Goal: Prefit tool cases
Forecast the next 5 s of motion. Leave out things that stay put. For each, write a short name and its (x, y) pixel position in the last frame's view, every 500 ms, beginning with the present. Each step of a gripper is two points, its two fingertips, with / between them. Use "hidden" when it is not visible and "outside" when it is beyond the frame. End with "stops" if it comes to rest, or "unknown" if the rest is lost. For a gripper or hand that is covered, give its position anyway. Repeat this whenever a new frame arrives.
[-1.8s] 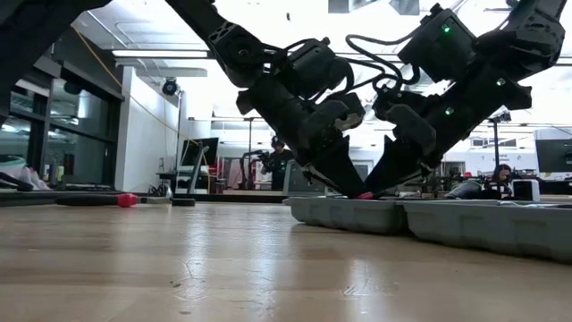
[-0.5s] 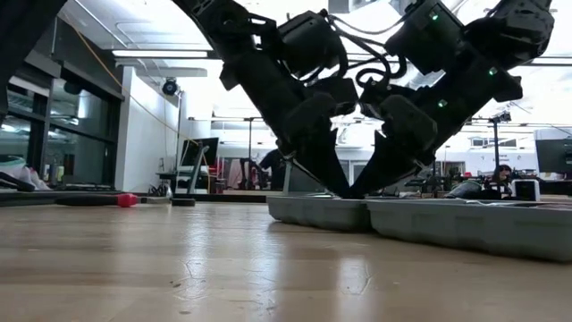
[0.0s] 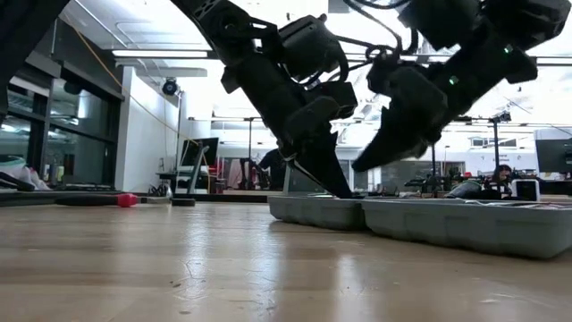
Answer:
gray plastic tool case: (425, 224) (424, 224) (424, 224) (418, 223) (417, 223) (419, 223) (444, 225) (387, 220) (387, 220) (380, 219) (373, 218)
robot's left gripper: (340, 207)/(341, 207) (338, 210)/(338, 209) (337, 210)/(338, 210) (335, 198)/(336, 197) (331, 213)/(332, 213) (326, 218)/(326, 218) (350, 201)/(350, 201) (302, 161)/(302, 161) (269, 178)/(269, 177) (247, 198)/(247, 197) (253, 190)/(254, 190)
robot's right gripper: (357, 172)/(357, 172) (359, 204)/(359, 204) (352, 191)/(352, 191) (349, 205)/(349, 205) (350, 205)/(350, 205) (333, 168)/(333, 168) (340, 109)/(340, 109) (333, 103)/(333, 103) (311, 157)/(311, 157) (289, 199)/(289, 199) (269, 139)/(269, 139)

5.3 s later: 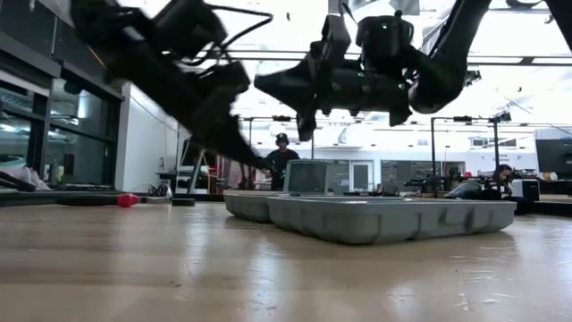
robot's left gripper: (261, 170)/(262, 170) (214, 173)/(215, 173) stops
robot's right gripper: (257, 79)/(257, 79) (232, 127)/(232, 127) (228, 138)/(228, 138) (228, 150)/(228, 150) (227, 137)/(227, 137) (230, 145)/(230, 145) (229, 139)/(229, 139) (244, 120)/(244, 120) (240, 142)/(240, 142) (243, 116)/(243, 116) (235, 168)/(235, 168)

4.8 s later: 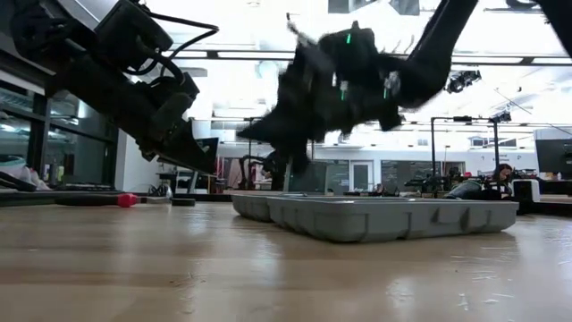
gray plastic tool case: (374, 217) (380, 216) (391, 216) (402, 216) (404, 216) stops
robot's left gripper: (215, 170)/(216, 170) (222, 163)/(222, 162) (299, 192)/(299, 192) (308, 216)/(308, 216) (307, 218)/(307, 218) (317, 208)/(317, 208) (324, 165)/(324, 165) (328, 156)/(328, 156) stops
robot's right gripper: (240, 130)/(240, 130) (245, 106)/(245, 106) (311, 186)/(311, 186) (330, 201)/(330, 201) (371, 195)/(371, 195) (357, 177)/(357, 177) stops

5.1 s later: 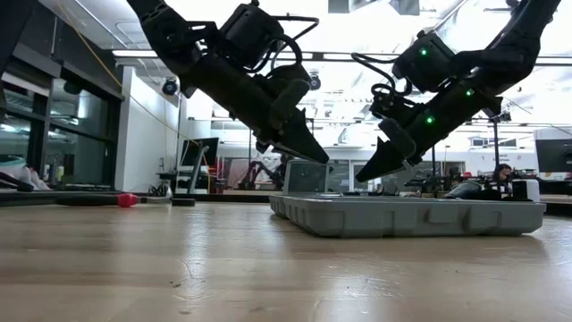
robot's left gripper: (327, 158)/(327, 158) (329, 156)/(329, 156) (329, 156)/(329, 156) (329, 156)/(329, 156) (335, 147)/(335, 147) (321, 184)/(321, 184) (320, 186)/(320, 186) (319, 213)/(319, 213) stops
robot's right gripper: (358, 179)/(358, 179) (358, 179)/(358, 179) (356, 178)/(356, 178) (357, 180)/(357, 180) (359, 182)/(359, 182) (355, 187)/(355, 187) (347, 204)/(347, 204) (354, 206)/(354, 206) (346, 196)/(346, 196) (340, 170)/(340, 170) (345, 175)/(345, 175)

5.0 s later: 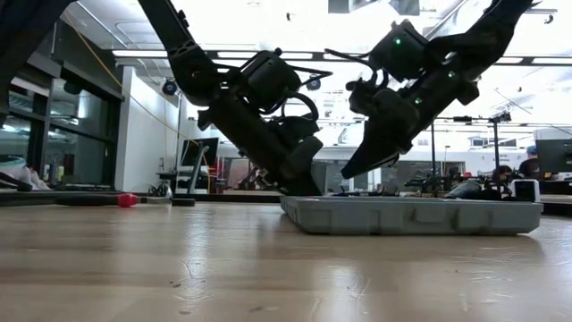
gray plastic tool case: (411, 215) (411, 215) (411, 215) (422, 216) (431, 218) (434, 218) (434, 218) (435, 218) (439, 219) stops
small red tool: (345, 195) (345, 195) (345, 195) (346, 196) (347, 195) (350, 193) (356, 191) stops
robot's left gripper: (320, 213)/(320, 213) (321, 212)/(321, 212) (321, 213)/(321, 213) (322, 213)/(322, 213) (330, 208)/(330, 208) (343, 195)/(343, 195) (349, 188)/(349, 188) (346, 201)/(346, 201) (345, 203)/(345, 203) (339, 193)/(339, 193) (344, 183)/(344, 183)
robot's right gripper: (345, 175)/(345, 175) (340, 182)/(340, 182) (342, 187)/(342, 187) (354, 197)/(354, 197) (348, 197)/(348, 197) (356, 204)/(356, 204) (357, 205)/(357, 205) (369, 205)/(369, 205) (376, 196)/(376, 196) (357, 181)/(357, 181) (366, 185)/(366, 185)

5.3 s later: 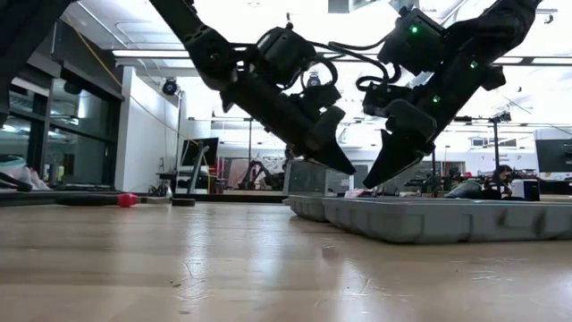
gray plastic tool case: (442, 219) (444, 220) (442, 221) (438, 219) (433, 218) (433, 217) (434, 217) (435, 218) (437, 218) (435, 218) (428, 217)
robot's left gripper: (354, 171)/(354, 171) (353, 194)/(353, 194) (348, 176)/(348, 176) (340, 190)/(340, 190) (342, 182)/(342, 182) (346, 217)/(346, 217) (345, 218)/(345, 218) (338, 186)/(338, 186) (343, 221)/(343, 221) (342, 200)/(342, 200) (325, 158)/(325, 158)
robot's right gripper: (368, 185)/(368, 185) (380, 200)/(380, 200) (369, 186)/(369, 186) (362, 205)/(362, 205) (361, 204)/(361, 204) (361, 203)/(361, 203) (368, 196)/(368, 196) (360, 210)/(360, 210) (355, 205)/(355, 205) (323, 149)/(323, 149) (309, 99)/(309, 99)

